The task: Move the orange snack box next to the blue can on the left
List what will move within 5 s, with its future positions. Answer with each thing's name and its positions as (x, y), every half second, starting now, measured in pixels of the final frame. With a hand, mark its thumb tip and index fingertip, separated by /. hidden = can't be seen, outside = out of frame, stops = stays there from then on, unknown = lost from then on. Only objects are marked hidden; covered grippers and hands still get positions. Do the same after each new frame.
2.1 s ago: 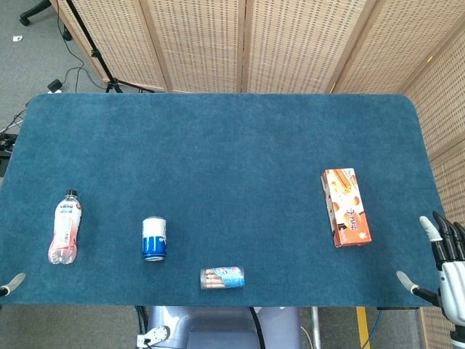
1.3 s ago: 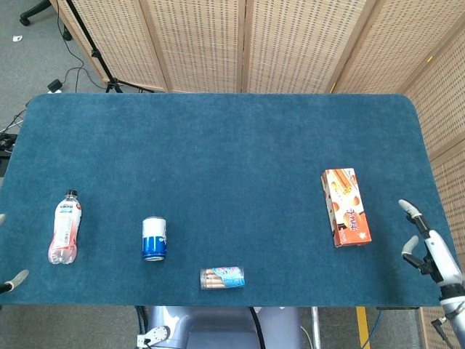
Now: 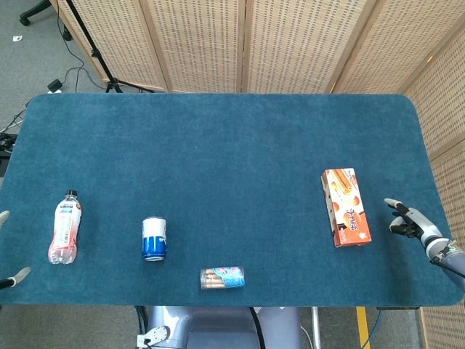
orange snack box: (346, 207) (341, 206) (303, 196) (286, 188) (285, 186) (282, 186) (264, 188) (230, 192) (217, 195) stops
left hand: (30, 268)/(9, 212) (30, 268)/(10, 212) (31, 266)/(12, 210) (31, 264)/(12, 207) (33, 263)/(15, 207) (36, 263)/(21, 207) (36, 262)/(21, 206) (35, 261)/(19, 205) (35, 260)/(20, 204) (48, 251)/(38, 194) (85, 233)/(94, 179)
right hand: (400, 218)/(385, 200) (372, 217)/(357, 201) (331, 211)/(316, 196) (309, 205)/(294, 191) (323, 195)/(310, 180) (342, 187)/(330, 169) (315, 193)/(302, 177) (281, 193)/(268, 177) (270, 188)/(260, 170) (285, 189)/(286, 152) (331, 214)/(350, 157)

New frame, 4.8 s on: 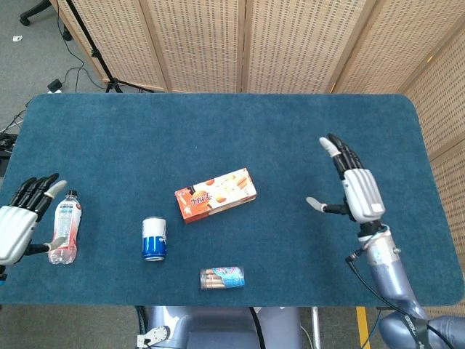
orange snack box: (216, 195) (216, 195) (216, 195) (216, 195) (216, 194) (215, 190) (211, 182) (210, 180) (210, 180) (209, 179) (192, 165)
left hand: (65, 238)/(65, 182) (116, 225)/(137, 175) (161, 230)/(192, 190) (195, 228)/(231, 196) (214, 222)/(250, 193) (214, 210)/(246, 178) (200, 196)/(230, 160) (200, 194)/(231, 159) (226, 213)/(260, 180) (238, 207)/(264, 171) (220, 189)/(238, 150)
right hand: (307, 198)/(321, 139) (368, 236)/(394, 185) (366, 248)/(377, 197) (366, 254)/(372, 202) (368, 254)/(376, 201) (370, 253)/(379, 200) (369, 252)/(380, 199) (369, 253)/(381, 200) (373, 253)/(387, 199) stops

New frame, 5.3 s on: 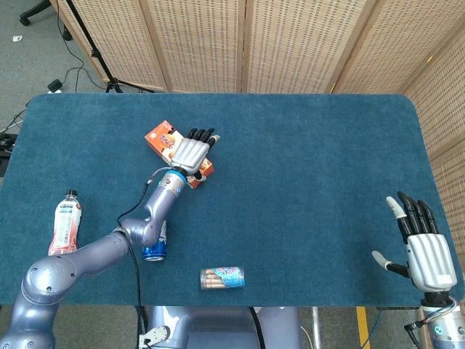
orange snack box: (179, 154) (166, 142) (166, 142) (166, 142) (161, 143) (147, 149) (143, 151) stops
left hand: (206, 178)/(219, 137) (182, 169)/(195, 128) (182, 155)/(198, 130) (190, 162)/(204, 145) (174, 168)/(185, 155) (159, 174)/(169, 164) (155, 181)/(167, 173) (156, 173)/(167, 158) (157, 161)/(168, 132) (160, 168)/(170, 133) (154, 162)/(165, 135)

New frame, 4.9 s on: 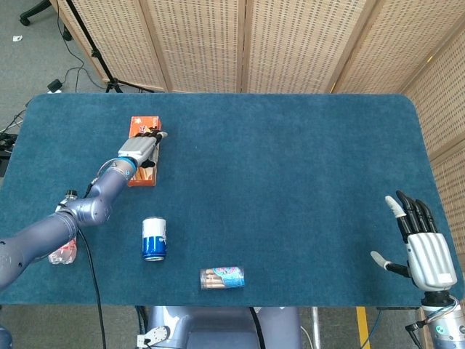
orange snack box: (143, 151) (143, 151) (140, 159) (135, 176) (129, 183) (121, 188) (118, 193) (118, 193) (117, 196) (116, 211) (116, 222)
left hand: (156, 161)/(167, 135) (146, 166)/(156, 139) (137, 179)/(150, 151) (130, 195)/(146, 168) (122, 205)/(139, 175) (114, 207)/(131, 177) (113, 196)/(131, 169) (124, 157)/(136, 132) (132, 173)/(144, 152) (124, 181)/(136, 164) (123, 193)/(137, 176)

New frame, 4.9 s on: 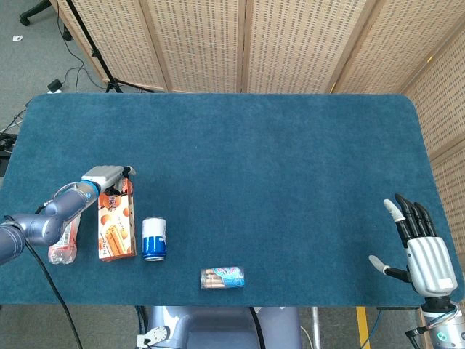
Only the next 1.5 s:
orange snack box: (116, 220) (116, 230) (116, 236) (116, 236)
left hand: (121, 190)/(135, 173) (127, 201)/(142, 185) (127, 198)/(142, 179) (124, 185)/(138, 161)

